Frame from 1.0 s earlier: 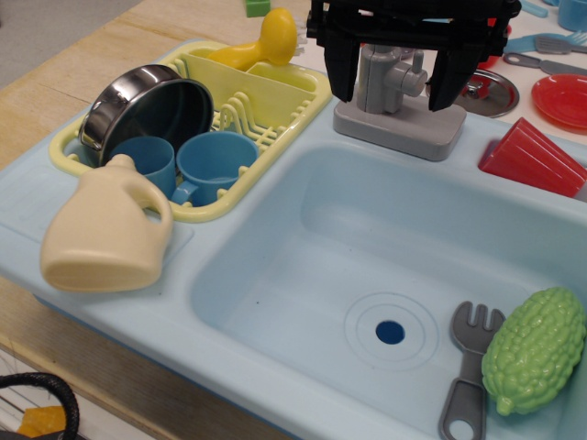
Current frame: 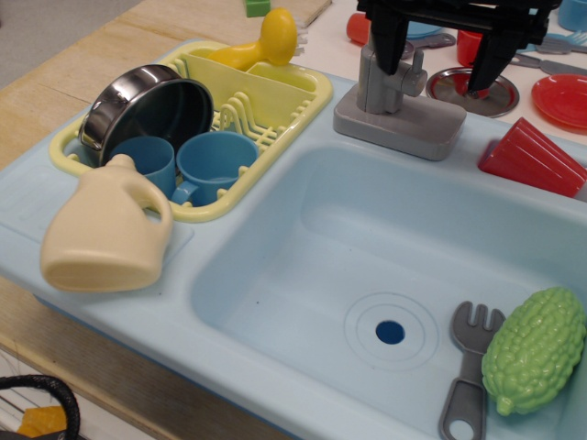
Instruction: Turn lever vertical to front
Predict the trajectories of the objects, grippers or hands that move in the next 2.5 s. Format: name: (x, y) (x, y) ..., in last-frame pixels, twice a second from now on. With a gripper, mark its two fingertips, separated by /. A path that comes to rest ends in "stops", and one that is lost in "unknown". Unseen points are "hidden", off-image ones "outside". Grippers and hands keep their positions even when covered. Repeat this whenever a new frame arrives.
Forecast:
black robot gripper: (388, 73)/(474, 91) (401, 73)/(462, 86) (407, 78)/(429, 82) (404, 84)/(416, 86) (397, 101)/(409, 102) (362, 182)/(373, 183)

